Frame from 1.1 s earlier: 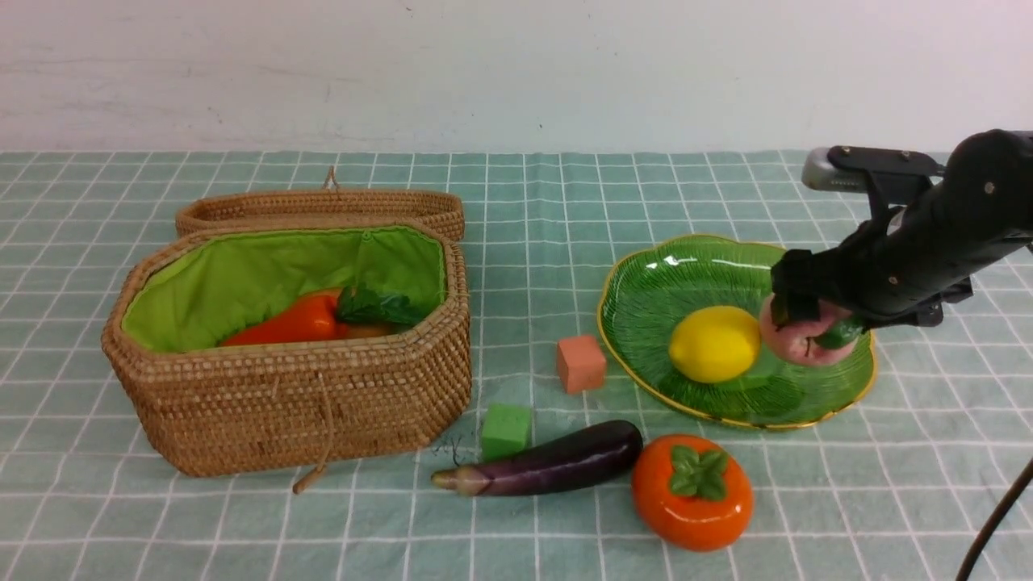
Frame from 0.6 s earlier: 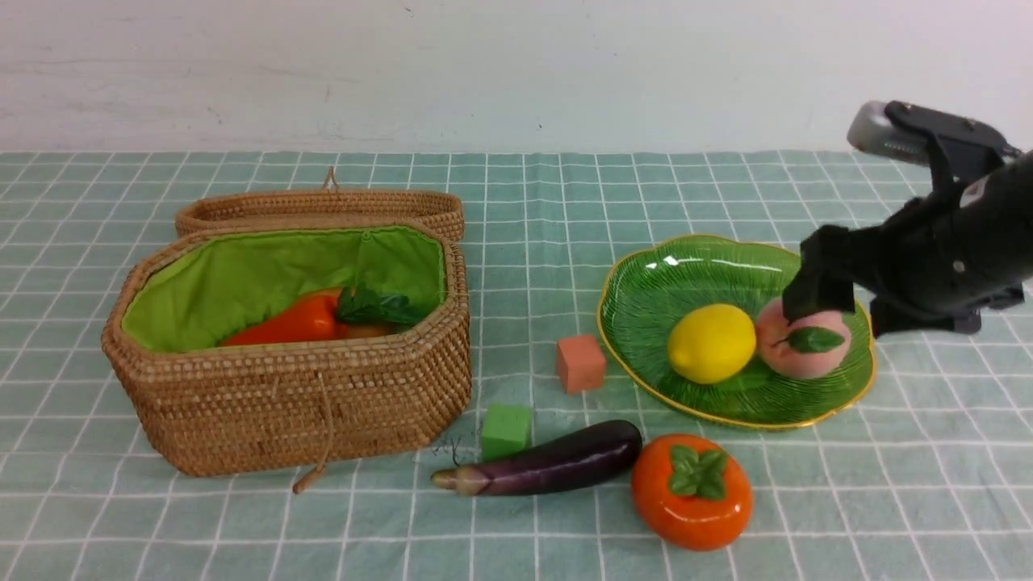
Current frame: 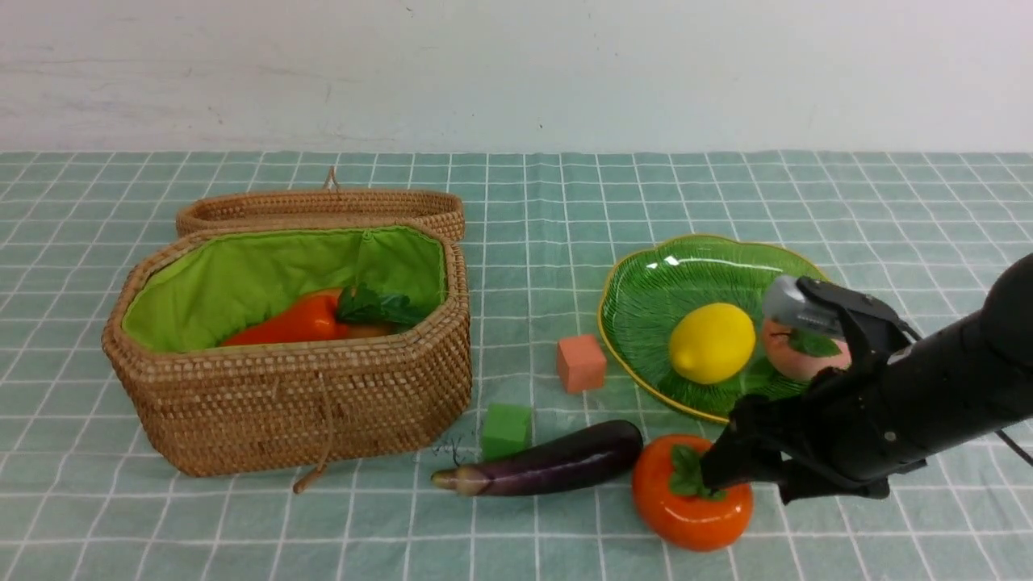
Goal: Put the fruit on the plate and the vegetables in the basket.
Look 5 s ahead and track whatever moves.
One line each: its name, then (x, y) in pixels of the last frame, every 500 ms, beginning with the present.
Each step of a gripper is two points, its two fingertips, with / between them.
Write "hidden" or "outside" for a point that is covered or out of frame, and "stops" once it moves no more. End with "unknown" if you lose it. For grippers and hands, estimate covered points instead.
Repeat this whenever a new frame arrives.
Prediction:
orange persimmon: (692, 491) (685, 494) (685, 471) (695, 408) (711, 330) (723, 269) stops
purple eggplant: (546, 462) (546, 462) (546, 462) (546, 462) (546, 462) (546, 462) (546, 462) (546, 462) (546, 464) (354, 173) (335, 232)
robot's right gripper: (705, 477)/(772, 485) (683, 496)/(737, 506) (683, 485)/(730, 492) (740, 259)/(784, 276) (732, 234)/(769, 250) (726, 240)/(783, 258) (678, 328)/(680, 283) (594, 459)/(580, 396) (602, 514)/(591, 468) (422, 282)/(424, 227) (329, 273)/(361, 228)

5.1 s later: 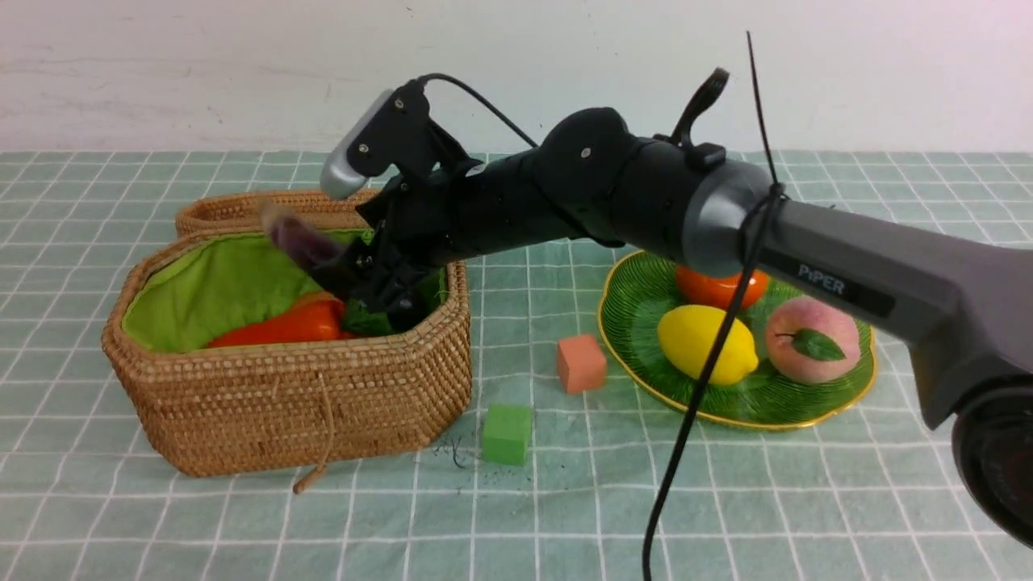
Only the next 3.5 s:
purple eggplant: (342, 265) (347, 289) stops
robot's right gripper: (324, 277)/(365, 218) (548, 197)/(558, 172) (979, 210)/(979, 210) (966, 481)/(967, 481) outside outside stops

